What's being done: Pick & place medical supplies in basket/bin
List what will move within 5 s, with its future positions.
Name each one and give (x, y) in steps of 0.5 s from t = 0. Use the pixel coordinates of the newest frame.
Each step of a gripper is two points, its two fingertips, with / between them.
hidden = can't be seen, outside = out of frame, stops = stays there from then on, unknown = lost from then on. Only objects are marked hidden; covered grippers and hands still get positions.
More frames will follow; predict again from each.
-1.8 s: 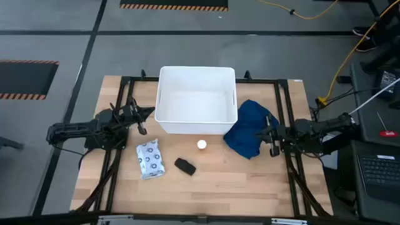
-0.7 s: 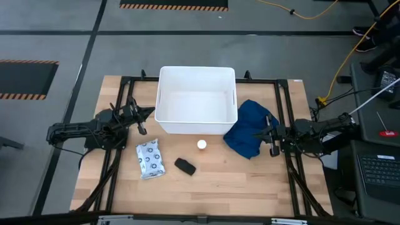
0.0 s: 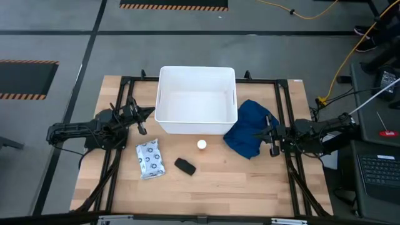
robot's left gripper: (155, 108)/(155, 108) (155, 108)/(155, 108) (155, 108)/(155, 108) (155, 108)/(155, 108) (155, 108)/(155, 108) (155, 108)/(155, 108) (155, 108)/(155, 108) (155, 108)/(155, 108) (155, 108)/(155, 108) (152, 113)/(152, 113) (153, 120)/(153, 120)

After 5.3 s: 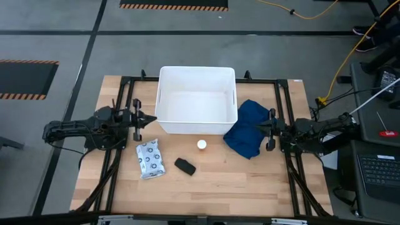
robot's left gripper: (157, 118)/(157, 118) (161, 125)/(161, 125) (168, 135)/(168, 135) (170, 148)/(170, 148) stops
robot's right gripper: (252, 125)/(252, 125) (251, 124)/(251, 124) (249, 127)/(249, 127) (249, 134)/(249, 134) (248, 136)/(248, 136) (254, 150)/(254, 150) (259, 153)/(260, 153) (259, 153)/(264, 150) (258, 149)/(268, 145) (255, 145)/(265, 144) (254, 143)/(263, 143)

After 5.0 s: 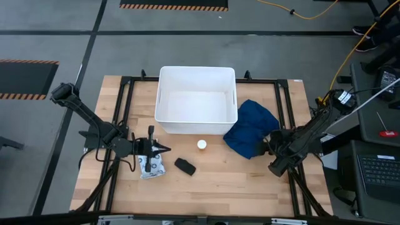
blue cloth: (250, 129) (250, 129) (250, 129) (250, 128) (249, 125) (248, 123) (248, 122) (251, 119) (258, 108) (263, 96) (256, 94)
robot's right gripper: (254, 143)/(263, 143) (254, 146)/(262, 146) (257, 143)/(265, 142) (254, 142)/(262, 142) (252, 136)/(259, 137) (248, 132)/(255, 133) (249, 130)/(253, 131) (252, 126)/(252, 126) (259, 113)/(260, 113) (264, 102)/(265, 102) (267, 96)/(268, 96)

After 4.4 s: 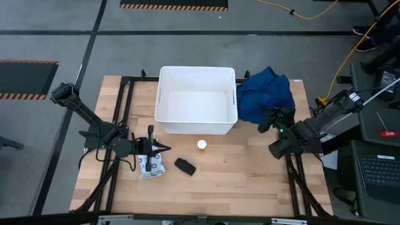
blue cloth: (264, 96) (258, 94) (251, 93) (241, 90) (223, 84) (216, 76) (208, 80) (201, 85) (200, 90) (203, 96) (206, 98)
robot's right gripper: (263, 104)/(264, 104) (267, 96)/(268, 96) (261, 101)/(262, 100) (248, 99)/(249, 98) (232, 91)/(233, 90) (230, 78)/(231, 77) (212, 78)/(213, 77) (211, 83)/(211, 82) (211, 91)/(211, 90) (210, 99)/(210, 98) (215, 96)/(216, 96)

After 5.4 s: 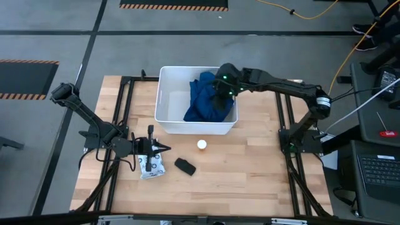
robot's left gripper: (171, 148)/(171, 149) (172, 148)/(172, 148) (172, 148)/(172, 148) (172, 148)/(172, 148) (172, 148)/(172, 148) (172, 148)/(172, 148) (171, 148)/(171, 148) (170, 147)/(170, 147) (170, 147)/(170, 147) (165, 148)/(165, 148) (172, 162)/(172, 163)
robot's right gripper: (213, 98)/(213, 97) (211, 103)/(211, 102) (210, 107)/(212, 104) (210, 105)/(213, 100) (209, 97)/(211, 91) (214, 96)/(214, 92) (223, 109)/(223, 107) (227, 109)/(227, 108) (227, 128)/(227, 127) (218, 136)/(218, 136) (215, 137)/(215, 137)

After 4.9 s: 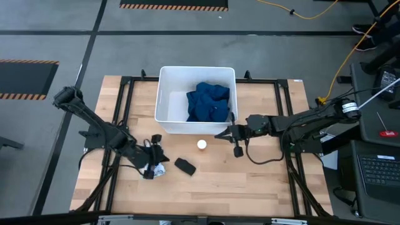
robot's left gripper: (170, 161)/(170, 161) (179, 170)/(179, 170) (182, 171)/(182, 172) (182, 171)/(182, 172) (184, 166)/(183, 170) (184, 165)/(183, 174) (183, 166)/(181, 174) (183, 164)/(181, 172) (183, 158)/(181, 166) (182, 155)/(181, 162) (180, 160)/(179, 164)
robot's right gripper: (215, 137)/(215, 137) (218, 144)/(218, 144) (217, 139)/(217, 138) (216, 126)/(216, 126) (216, 131)/(216, 131) (224, 148)/(224, 148) (227, 154)/(227, 154) stops

